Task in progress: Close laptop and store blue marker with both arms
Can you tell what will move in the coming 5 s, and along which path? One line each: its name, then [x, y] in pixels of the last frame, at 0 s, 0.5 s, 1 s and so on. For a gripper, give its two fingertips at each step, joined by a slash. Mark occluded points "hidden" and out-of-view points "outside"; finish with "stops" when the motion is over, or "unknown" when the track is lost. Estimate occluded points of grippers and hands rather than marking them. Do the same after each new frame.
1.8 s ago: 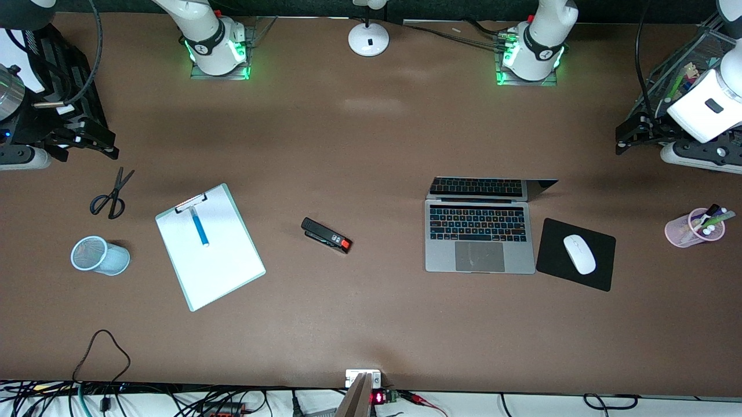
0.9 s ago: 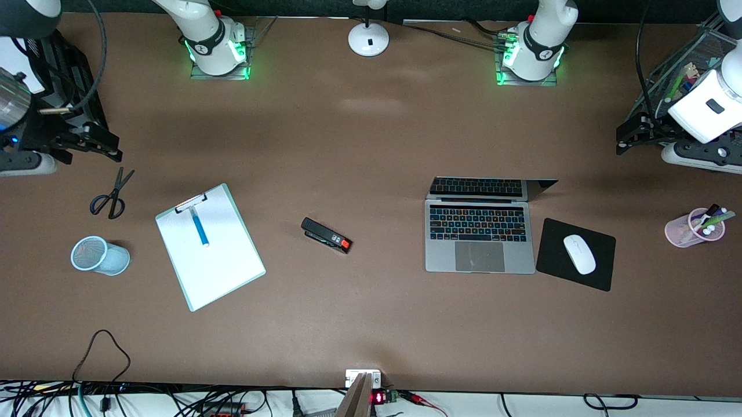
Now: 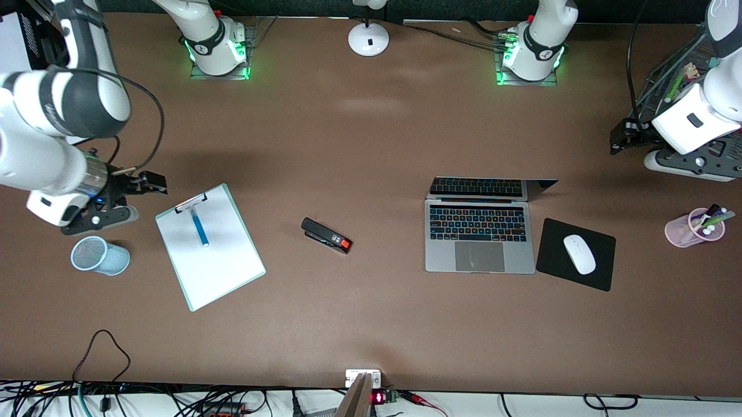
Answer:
blue marker: [199, 227] [199, 227] [199, 227] [199, 227] [199, 227] [199, 227] [201, 227] [173, 228] [146, 228] [105, 229] [74, 229]
robot's left gripper: [609, 151]/[645, 157] [613, 153]/[614, 153] [589, 143]/[589, 143] [535, 147]/[535, 147] [512, 154]/[512, 154] [503, 168]/[503, 168] [498, 176]/[499, 176] [491, 175]/[491, 175] [490, 179]/[490, 179] [487, 189]/[487, 189] [484, 201]/[485, 202]
robot's right gripper: [123, 199]/[161, 189] [147, 219]/[179, 204] [166, 234]/[192, 218] [179, 235]/[201, 221] [185, 235]/[201, 224] [192, 236]/[205, 227] [196, 236]/[203, 231] [187, 241]/[192, 237] [153, 234]/[158, 228] [113, 237]/[117, 230] [86, 236]/[90, 229]

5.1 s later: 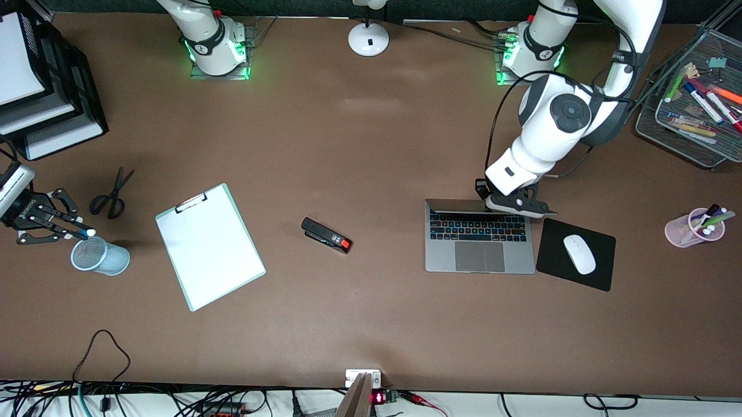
blue marker: [73, 228] [72, 238] [85, 248] [87, 249] [95, 250] stops
robot's left gripper: [485, 204]/[485, 204] [487, 223]/[488, 223] [489, 238]/[489, 238] [485, 246]/[485, 246] [483, 250]/[483, 250] [484, 261]/[484, 261] [486, 264]/[486, 264] [484, 263]/[485, 264] [484, 263]/[488, 263] [485, 236]/[508, 240] [499, 198]/[536, 204]
robot's right gripper: [86, 236]/[90, 229] [83, 242]/[87, 236] [89, 251]/[93, 245] [91, 252]/[95, 246] [79, 260]/[97, 237] [72, 267]/[95, 233] [80, 257]/[104, 222] [89, 230]/[119, 200] [89, 180]/[126, 164] [92, 146]/[134, 142] [90, 135]/[132, 133]

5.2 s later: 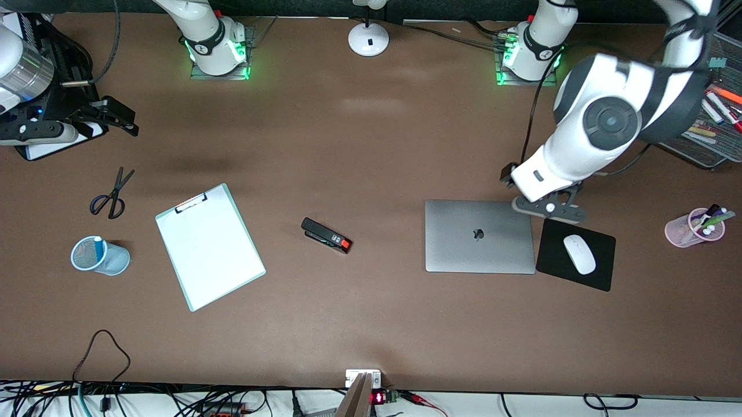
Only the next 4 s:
robot's left gripper: [507, 186]/[545, 194] [542, 150]/[585, 159] [579, 122]/[626, 129] [600, 123]/[647, 131] [602, 123]/[649, 130] [603, 122]/[650, 128] [603, 122]/[651, 128] [604, 122]/[651, 128] [615, 124]/[663, 128]
robot's right gripper: [91, 132]/[133, 131] [69, 133]/[114, 132] [62, 135]/[108, 135] stops

